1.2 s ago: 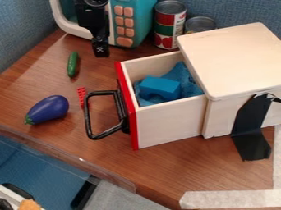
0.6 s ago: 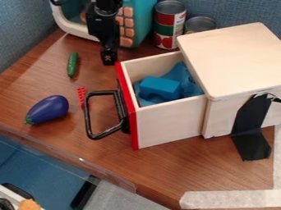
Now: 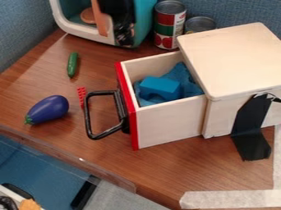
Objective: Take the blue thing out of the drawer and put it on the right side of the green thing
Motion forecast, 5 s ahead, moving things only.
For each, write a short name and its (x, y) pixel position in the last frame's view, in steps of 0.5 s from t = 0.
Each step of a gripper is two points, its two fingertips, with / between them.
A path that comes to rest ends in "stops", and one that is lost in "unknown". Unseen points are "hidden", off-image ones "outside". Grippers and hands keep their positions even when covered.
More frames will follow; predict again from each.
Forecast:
blue arch block: (160, 89) (160, 89) (160, 89) (160, 89) (160, 89) (160, 89) (160, 89) (160, 89) (160, 87) (162, 80) (163, 35)
black robot gripper: (125, 46)/(130, 39) (139, 34)/(148, 29) (140, 30)/(150, 25) (143, 52)/(153, 50) (142, 64)/(153, 63) (141, 75)/(152, 74) (143, 86)/(153, 84) (146, 97)/(155, 91) (149, 96)/(157, 86) (153, 89)/(160, 78) (152, 41)/(162, 34)

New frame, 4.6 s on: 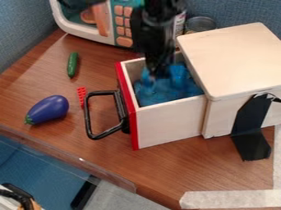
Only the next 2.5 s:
blue arch block: (163, 75) (158, 33) (133, 21) (116, 29) (109, 49) (110, 64)
black robot gripper: (154, 83)/(161, 74) (148, 39)/(157, 32) (126, 26)/(132, 19) (110, 35)/(116, 28) (103, 55)/(110, 48) (106, 70)/(111, 62)

